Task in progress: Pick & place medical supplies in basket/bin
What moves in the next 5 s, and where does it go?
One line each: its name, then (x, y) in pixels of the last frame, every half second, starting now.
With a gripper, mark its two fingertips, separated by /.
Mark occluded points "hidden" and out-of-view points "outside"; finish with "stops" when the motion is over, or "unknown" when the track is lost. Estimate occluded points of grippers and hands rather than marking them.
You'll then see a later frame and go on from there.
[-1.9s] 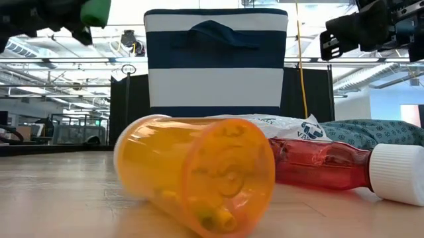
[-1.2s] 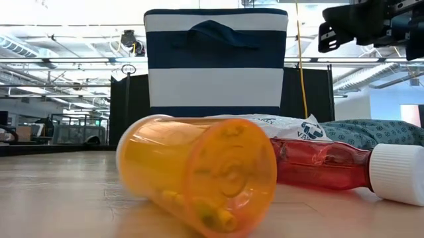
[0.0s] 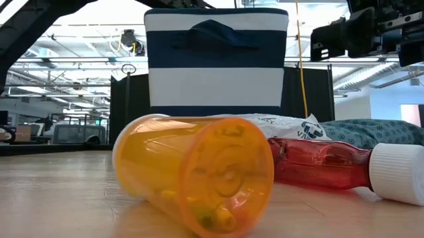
robot's left gripper: (245, 110)/(246, 108) (245, 132)/(247, 131) (238, 142)/(239, 142) (234, 105)/(236, 104) outside (136, 5)/(135, 4) (119, 29)/(119, 29) (122, 38)/(122, 38) (122, 23)/(120, 21) (123, 32)/(121, 30) (123, 32)/(122, 30)
robot's right gripper: (310, 33)/(310, 33) (310, 30)/(310, 30) (310, 30)/(310, 30) (309, 27)/(309, 27) (309, 26)/(309, 26) (310, 24)/(310, 24) (309, 23)/(309, 23) outside outside outside (315, 78)/(329, 109)

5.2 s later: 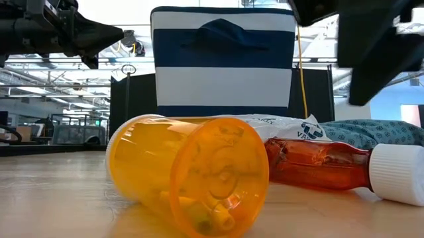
red medicine bottle with white cap: (347, 169) (345, 170) (346, 169) (352, 165) (370, 151) hidden hidden hidden hidden hidden hidden
robot's left gripper: (123, 32)/(122, 30) (123, 33)/(122, 31) (123, 34)/(121, 32) (123, 34)/(122, 32) (123, 37)/(122, 35) (123, 37)/(122, 36) (126, 56)/(125, 54) (127, 51)/(126, 50) (127, 47)/(127, 47) stops
robot's right gripper: (335, 79)/(350, 113) (339, 109)/(355, 148) (372, 212)/(387, 224) (389, 225)/(393, 226) (411, 92)/(391, 111) outside outside outside outside outside (209, 27)/(210, 30)

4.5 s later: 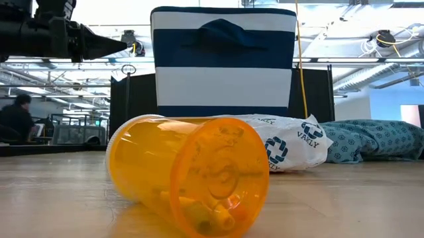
robot's left gripper: (127, 44)/(127, 44) (127, 46)/(127, 45) (127, 51)/(127, 51) (127, 51)/(127, 51) (127, 51)/(127, 51) (127, 51)/(127, 51) (127, 51)/(127, 51) (127, 51)/(127, 51) (127, 51)/(127, 51) (126, 49)/(126, 48) outside
robot's right gripper: outside (209, 27)/(210, 30) (215, 101)/(214, 101) (231, 143)/(228, 142) (225, 140)/(222, 138) (222, 110)/(221, 106) outside/(250, 1) outside (323, 13)/(323, 13) (324, 32)/(324, 32) (325, 29)/(325, 29)

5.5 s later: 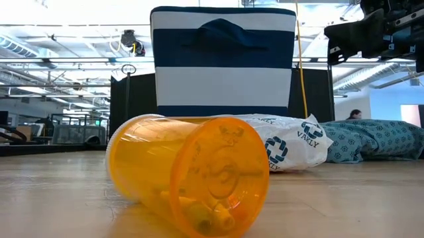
orange pill bottle: (189, 173) (189, 173) (189, 173) (188, 173) (185, 173) (182, 173) (190, 172) (204, 171) (208, 171) (172, 174) (166, 166)
robot's left gripper: outside (210, 15)/outside (211, 44)/(60, 24) (220, 123)/(94, 152) (209, 150)/(60, 181) (200, 181)/(42, 221) (169, 191)/(74, 212) (194, 92)/(130, 95) (203, 46)/(166, 39) (237, 37)/outside (197, 158)/(58, 187)

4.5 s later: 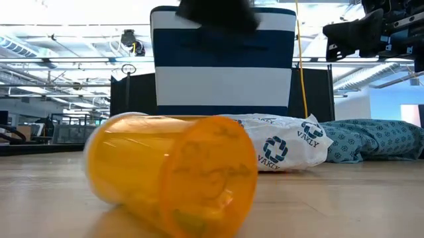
orange pill bottle: (172, 174) (166, 166) (160, 158) (160, 23) hidden hidden (107, 4) (110, 7) hidden hidden hidden
robot's left gripper: (237, 37)/outside (197, 158)/(58, 187) (185, 166)/(117, 179) (185, 38)/(142, 24) outside outside (115, 10)/outside outside outside (230, 67)/(234, 64) (223, 127)/(225, 126)
robot's right gripper: (323, 28)/(323, 28) (322, 30)/(322, 30) (321, 31)/(321, 31) (321, 31)/(321, 31) (322, 34)/(322, 34) (322, 35)/(322, 35) (322, 36)/(322, 36) (322, 36)/(321, 36) (321, 34)/(321, 34) (322, 40)/(322, 40) (319, 50)/(319, 50)

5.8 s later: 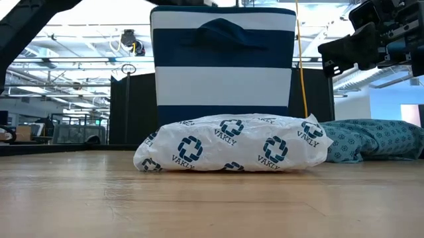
white Vakly gauze package: (234, 143) (234, 143) (234, 143) (234, 143) (234, 143) (234, 143) (234, 143) (234, 143) (234, 146) (237, 105) (238, 81)
robot's left gripper: (234, 107)/(233, 112) (210, 13)/(201, 6) outside (102, 4)/(102, 4) (109, 39)/(108, 38) (109, 36)/(108, 35) (110, 28)/(108, 27) stops
robot's right gripper: (317, 48)/(317, 48) (318, 50)/(318, 50) (318, 52)/(318, 52) (318, 52)/(318, 52) (321, 20)/(321, 20) (332, 1)/(332, 1) (332, 67)/(322, 77) (329, 124)/(318, 142) (295, 153)/(296, 165) (283, 122)/(283, 122) outside

